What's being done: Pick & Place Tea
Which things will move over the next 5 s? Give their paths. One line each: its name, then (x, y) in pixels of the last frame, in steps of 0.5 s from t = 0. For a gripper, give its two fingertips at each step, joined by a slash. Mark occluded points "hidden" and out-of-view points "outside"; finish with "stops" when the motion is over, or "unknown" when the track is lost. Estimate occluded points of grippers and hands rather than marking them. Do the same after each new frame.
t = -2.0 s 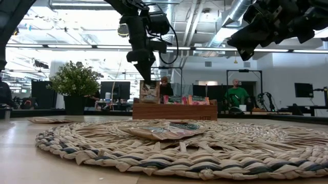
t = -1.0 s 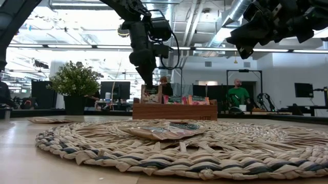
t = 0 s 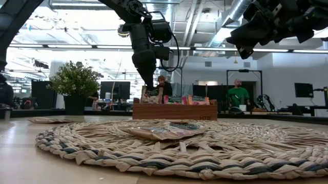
tan tea packet: (151, 99) (151, 104) (151, 107) stops
tan tea packet: (50, 120) (50, 120) (50, 120) (50, 120) (50, 120) (49, 119) (49, 119) (55, 114) (82, 89) (125, 75) (148, 88)
robot's left gripper: (151, 90)/(151, 90) (147, 84)/(147, 85) (99, 56)/(99, 53) (74, 98)/(72, 97) (66, 106)/(63, 105) (56, 123)/(51, 123) (56, 126)/(54, 127) (62, 120)/(62, 120) (72, 97)/(72, 97) (132, 64)/(132, 64) (151, 83)/(151, 83)

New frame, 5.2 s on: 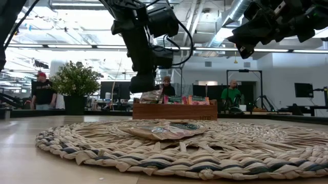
tan tea packet: (151, 97) (151, 99) (150, 102) (150, 107) stops
robot's left gripper: (152, 87)/(152, 87) (153, 86)/(153, 86) (153, 89)/(153, 89) (151, 93)/(151, 93) (152, 95)/(152, 95) (152, 94)/(152, 96) (155, 79)/(155, 84) (167, 39)/(167, 42) (165, 55)/(166, 48) (169, 82)/(171, 78) (175, 96)/(176, 94)
robot's right gripper: (231, 34)/(228, 39) (231, 34)/(228, 39) (231, 34)/(228, 39) (232, 34)/(228, 39) (232, 34)/(228, 39) (232, 34)/(228, 39) (232, 35)/(228, 40) (232, 35)/(229, 41) (238, 31)/(233, 37) (240, 29)/(235, 35) (241, 28)/(236, 34)

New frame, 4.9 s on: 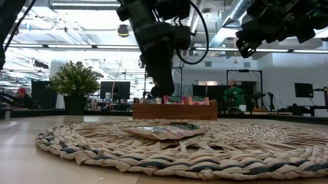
tan tea packet: (170, 123) (170, 123) (170, 122) (170, 120) (170, 110) (167, 75) (155, 73) (150, 88) (149, 97) (151, 99) (151, 103)
robot's left gripper: (172, 93)/(172, 91) (168, 117)/(169, 117) (165, 122)/(166, 123) (163, 122)/(164, 123) (162, 119)/(162, 119) (163, 65)/(163, 65) (153, 64)/(153, 64) (149, 80)/(149, 80) (149, 87)/(149, 87) (152, 88)/(152, 88) (151, 92)/(151, 92)

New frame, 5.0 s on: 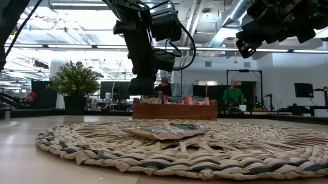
robot's left gripper: (151, 92)/(151, 92) (151, 92)/(151, 92) (151, 92)/(151, 94) (155, 67)/(154, 73) (168, 52)/(164, 50) (175, 58)/(168, 56) (190, 88)/(183, 90) (188, 105)/(180, 108) (174, 121)/(165, 125) (167, 131)/(161, 133) (165, 131)/(165, 131)
robot's right gripper: (241, 30)/(236, 35) (241, 30)/(236, 35) (241, 30)/(236, 35) (241, 30)/(236, 35) (242, 31)/(236, 37) (243, 33)/(237, 39) (245, 37)/(240, 43) (246, 38)/(240, 44) stops

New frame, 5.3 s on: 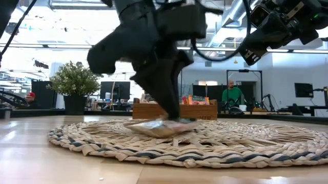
tan tea packet: (162, 127) (152, 120) (152, 100) (157, 77) (157, 72) (155, 78) (154, 85) (153, 94) (150, 100) (149, 103) (149, 103)
robot's left gripper: (174, 116)/(174, 116) (161, 111)/(161, 111) (155, 80)/(155, 80) (158, 57)/(158, 57) (157, 59)/(157, 59) (153, 67)/(153, 67) (152, 72)/(152, 72) (152, 80)/(152, 80) (150, 87)/(150, 87) (146, 91)/(146, 91) (146, 91)/(146, 91)

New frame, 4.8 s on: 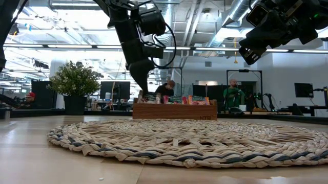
robot's left gripper: (146, 91)/(146, 91) (144, 91)/(144, 92) (141, 93)/(142, 94) (135, 71)/(137, 73) (100, 43)/(103, 41) (82, 54)/(85, 49) (97, 60)/(99, 56) (89, 65)/(92, 61) (82, 73)/(84, 69) stops
robot's right gripper: (245, 37)/(240, 43) (245, 37)/(240, 43) (245, 37)/(240, 43) (245, 37)/(240, 43) (258, 22)/(251, 30) (272, 9)/(263, 17) (280, 12)/(270, 19) (295, 3)/(284, 10) (308, 2)/(295, 9) (295, 17)/(284, 23) (295, 21)/(284, 28)

